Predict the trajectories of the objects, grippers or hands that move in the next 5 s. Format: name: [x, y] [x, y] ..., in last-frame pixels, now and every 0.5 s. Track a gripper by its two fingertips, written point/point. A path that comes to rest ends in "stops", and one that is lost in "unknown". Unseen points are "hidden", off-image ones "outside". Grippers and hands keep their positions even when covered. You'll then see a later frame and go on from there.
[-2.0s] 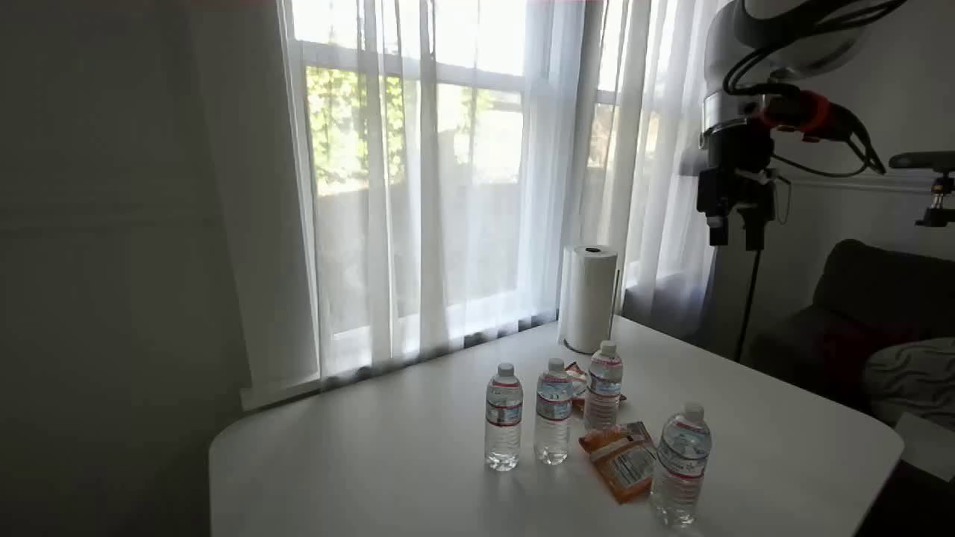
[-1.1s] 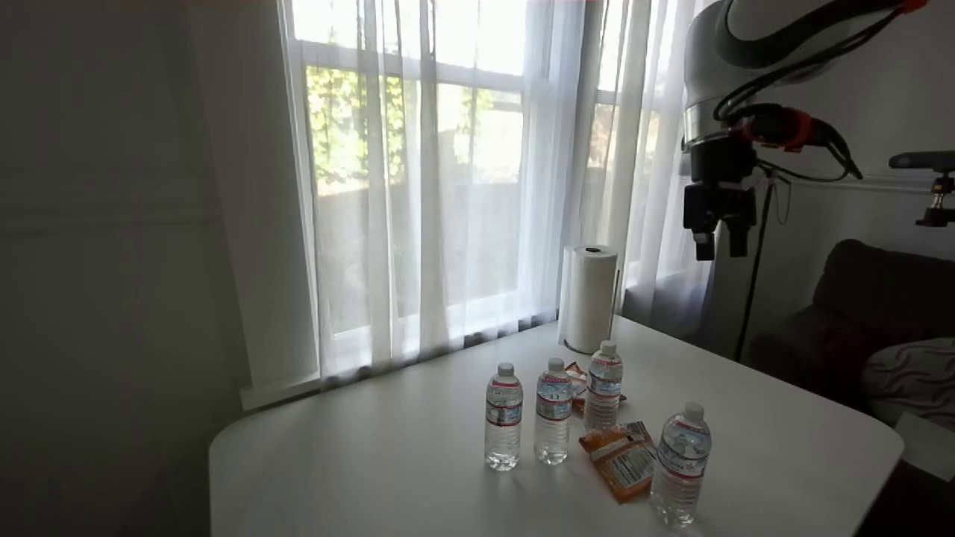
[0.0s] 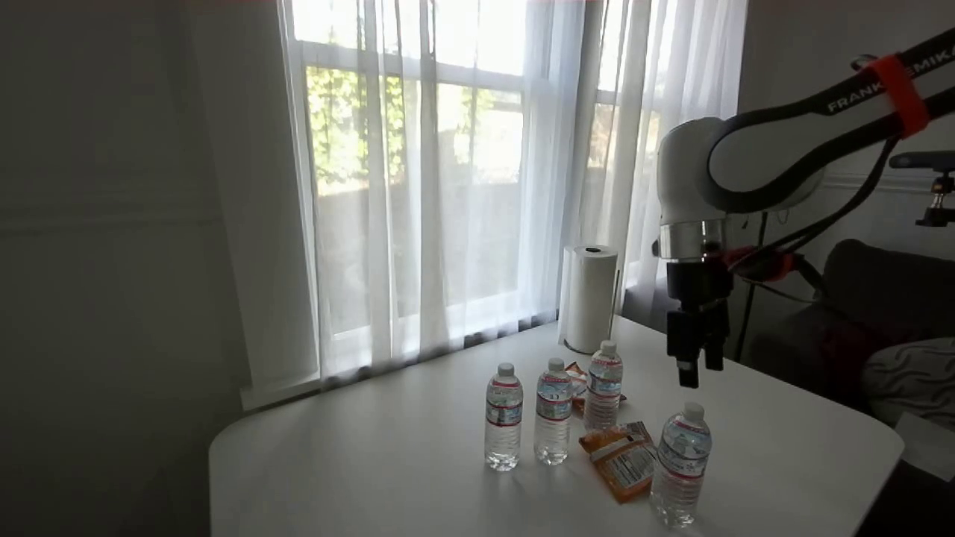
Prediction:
clear water bottle: [682, 467] [682, 467] [682, 467] [682, 467] [683, 466] [691, 459] [700, 430] [708, 401] [715, 376] [719, 375] [725, 362]
gripper: [714, 368]/[691, 384] [710, 391]/[690, 412] [709, 397]/[693, 421] [702, 410]/[695, 422] [702, 411]/[697, 421] [709, 404]/[704, 414] [714, 368]/[708, 376] [733, 332]/[725, 338] [737, 328]/[729, 334] [740, 334]/[732, 340] [742, 321]/[732, 324]

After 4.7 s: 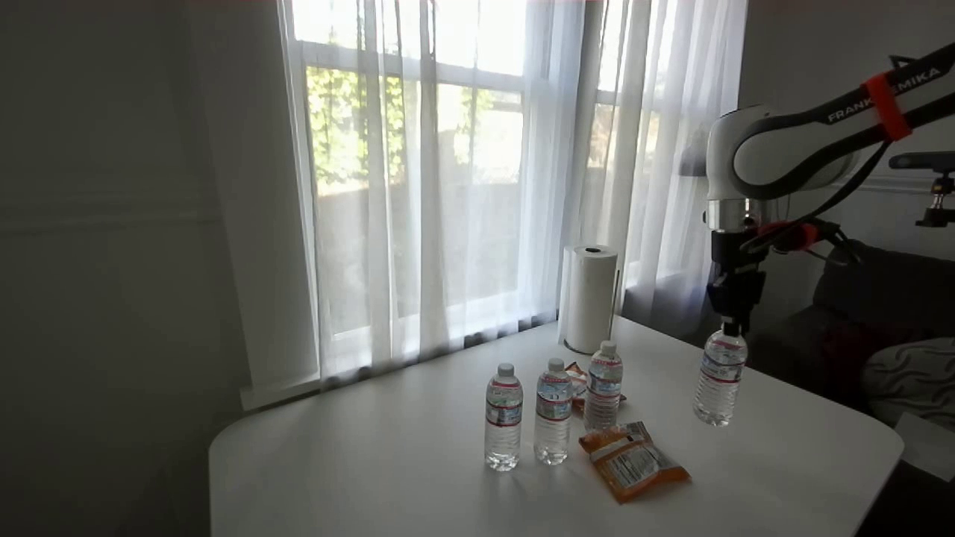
clear water bottle: [721, 374] [728, 351] [736, 327] [733, 335] [730, 343] [726, 347] stops
gripper: [742, 330]/[733, 334] [744, 313]/[733, 315] [758, 292]/[746, 294] [758, 296]/[746, 298] [754, 314]/[742, 315] [744, 312]/[733, 313] [739, 311]/[728, 312] [738, 307]/[720, 309] [742, 291]/[709, 295] [723, 290]/[691, 293] [714, 335]/[680, 340]

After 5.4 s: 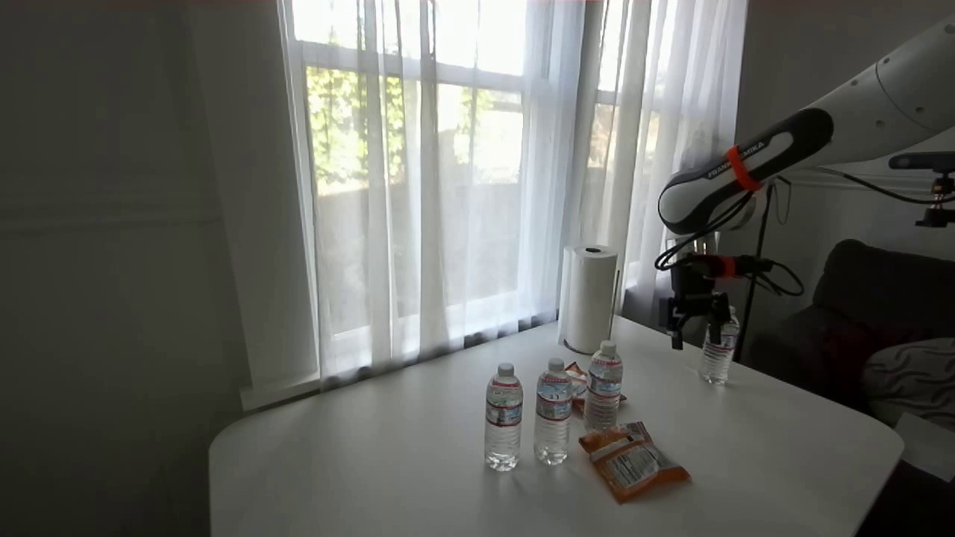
orange snack bag: [633, 462] [633, 462] [633, 462] [633, 462] [633, 462] [633, 462] [633, 462] [633, 462] [635, 461] [649, 451] [682, 431]
gripper: [716, 344]/[681, 349] [710, 355]/[675, 364] [712, 392]/[676, 406] [712, 412]/[677, 429] [701, 422]/[667, 442] [674, 439]/[644, 463] [664, 446]/[635, 471] [658, 457]/[637, 474] [653, 462]/[648, 467] [667, 455]/[666, 455] [706, 430]/[705, 430]

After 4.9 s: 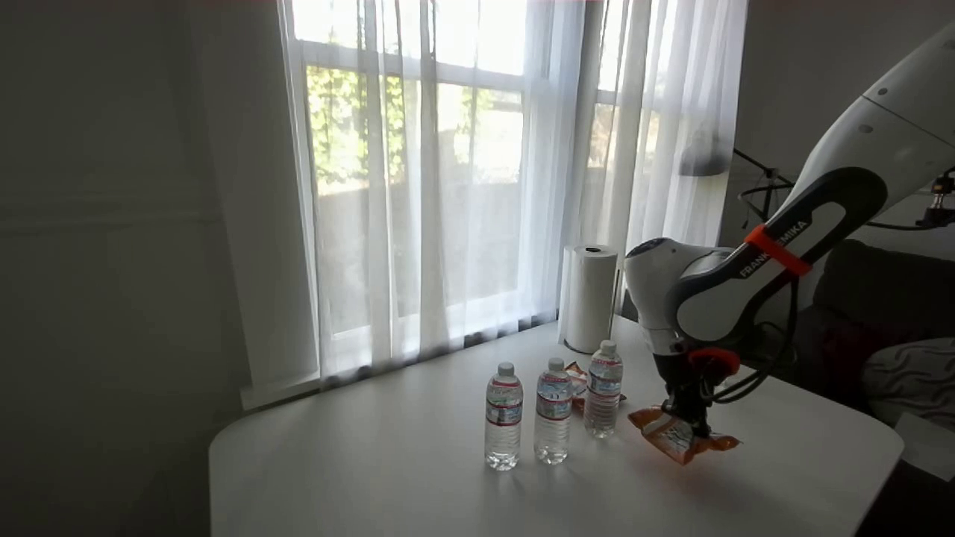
orange snack bag: [680, 433] [690, 417] [700, 402] [707, 389] [703, 384] [700, 379] [698, 377] [696, 377] [692, 378] [686, 385] [686, 385]
gripper: [702, 433]/[701, 433] [718, 410]/[717, 410] [724, 395]/[724, 395] [725, 395]/[724, 395] [714, 390]/[713, 390] [709, 386]/[709, 386] [704, 387]/[704, 387] [700, 385]/[699, 385] [699, 384]/[693, 383] [707, 380]/[678, 375] [697, 365]/[655, 359]

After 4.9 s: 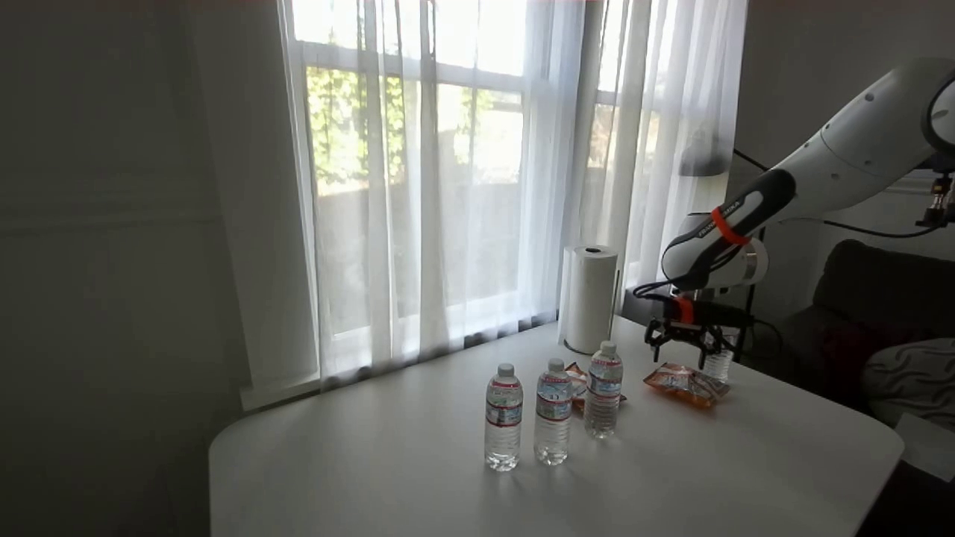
gripper: [700, 367]/[658, 361] [684, 349]/[643, 348] [669, 327]/[631, 330] [661, 314]/[626, 319] [651, 323]/[619, 330] [648, 328]/[619, 336] [642, 336]/[614, 346] [636, 338]/[610, 348] [629, 333]/[610, 342] [630, 331]/[607, 343] [617, 352]/[597, 364]

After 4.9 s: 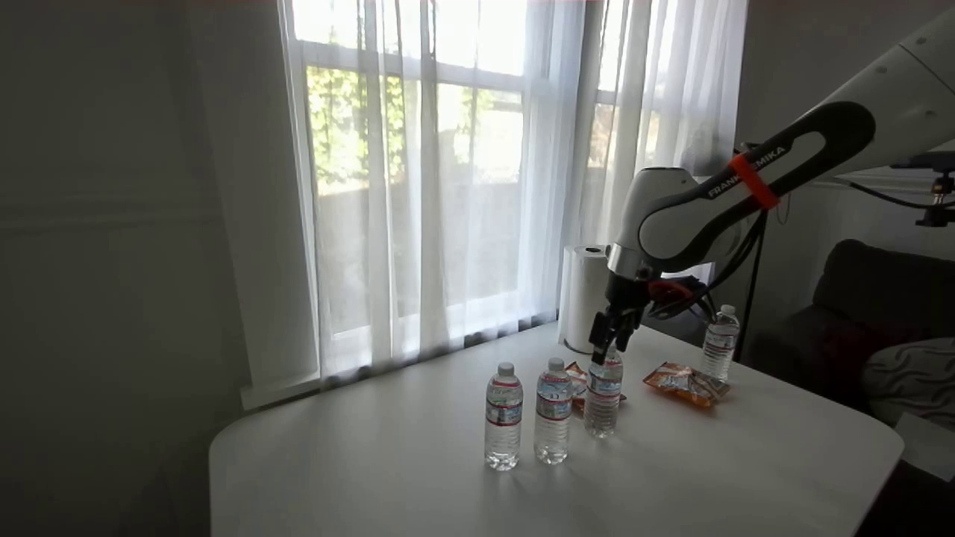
clear water bottle: [603, 391] [598, 391] [597, 389] [610, 388] [642, 392] [686, 394] [732, 390] [775, 382] [793, 366] [796, 359] [789, 365]
gripper: [620, 349]/[599, 362] [604, 354]/[594, 360] [602, 354]/[594, 359] [611, 353]/[603, 358] [649, 356]/[640, 360] [690, 358]/[680, 362] [741, 360]/[731, 364] [782, 347]/[772, 351] [809, 331]/[798, 334] [811, 329]/[799, 330] [803, 339]/[790, 339]

